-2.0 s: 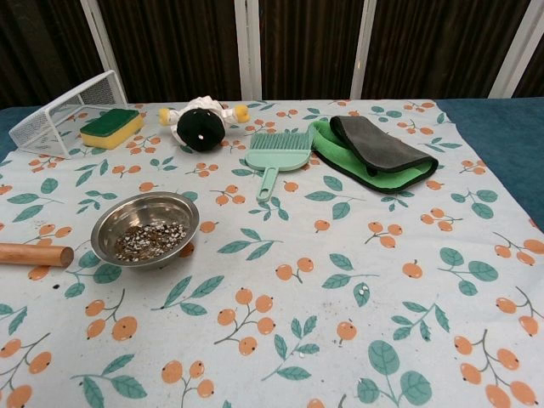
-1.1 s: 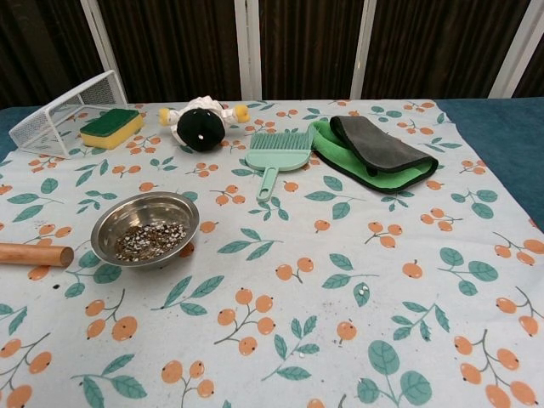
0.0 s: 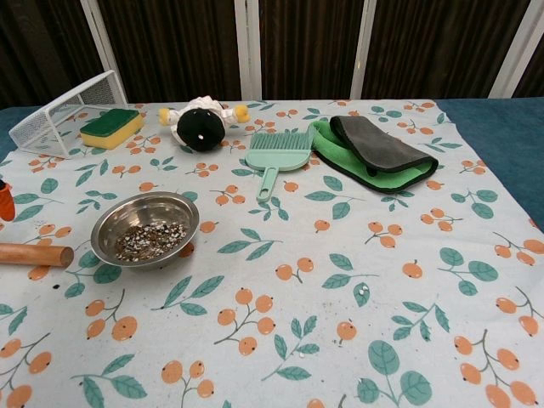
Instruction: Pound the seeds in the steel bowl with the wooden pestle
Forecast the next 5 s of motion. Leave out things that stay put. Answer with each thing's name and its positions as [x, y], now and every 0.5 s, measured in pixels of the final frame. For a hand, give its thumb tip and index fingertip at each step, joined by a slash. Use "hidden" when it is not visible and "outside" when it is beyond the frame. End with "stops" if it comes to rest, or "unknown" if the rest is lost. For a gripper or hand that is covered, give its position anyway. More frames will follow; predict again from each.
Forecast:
wooden pestle: [34, 254] [34, 254] [35, 253] [36, 256] [34, 243] [18, 197] [7, 160] hidden [37, 128] [99, 92] [102, 124]
robot hand with orange fingertips: [0, 261]/[9, 219] [22, 267]/[20, 237] [47, 267]/[40, 243] [50, 268]/[37, 249] [49, 254]/[26, 238] [30, 214]/[10, 193] [15, 184]/[3, 153] outside outside [94, 21]/[85, 19] [98, 57]/[90, 55]

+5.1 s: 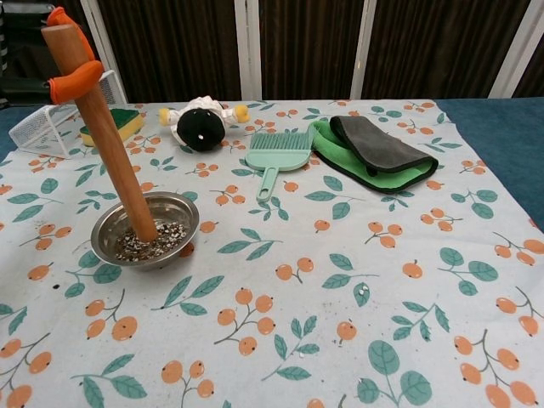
wooden pestle: [103, 130] [105, 148] [104, 140] [110, 144] [115, 157] [111, 147] [111, 132] [114, 146] [115, 159] [113, 157] [100, 120]
robot hand with orange fingertips: [99, 65]/[91, 62] [104, 85]/[94, 82] [105, 77]/[96, 74] [112, 82]/[104, 79] [119, 100]/[111, 96] [113, 90]/[104, 86] [115, 71]/[106, 67] [119, 87]/[110, 83] [120, 103]/[111, 99] [118, 100]/[109, 96] [101, 51]/[92, 46]

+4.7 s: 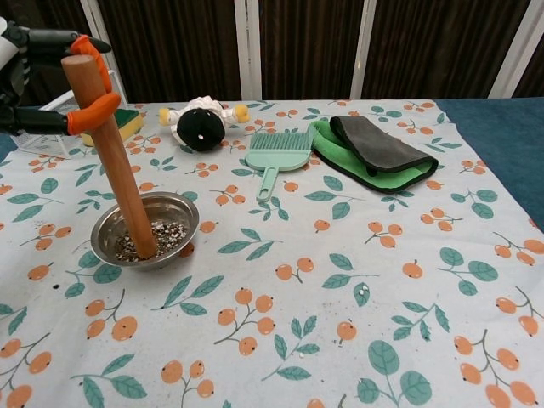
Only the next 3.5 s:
wooden pestle: [112, 155] [93, 97] [18, 122] hidden hidden [15, 171] [58, 195] [61, 188]
robot hand with orange fingertips: [117, 96]/[108, 92] [90, 20]/[81, 16] outside outside outside [2, 190]/[10, 152] [0, 183]/[18, 129] outside

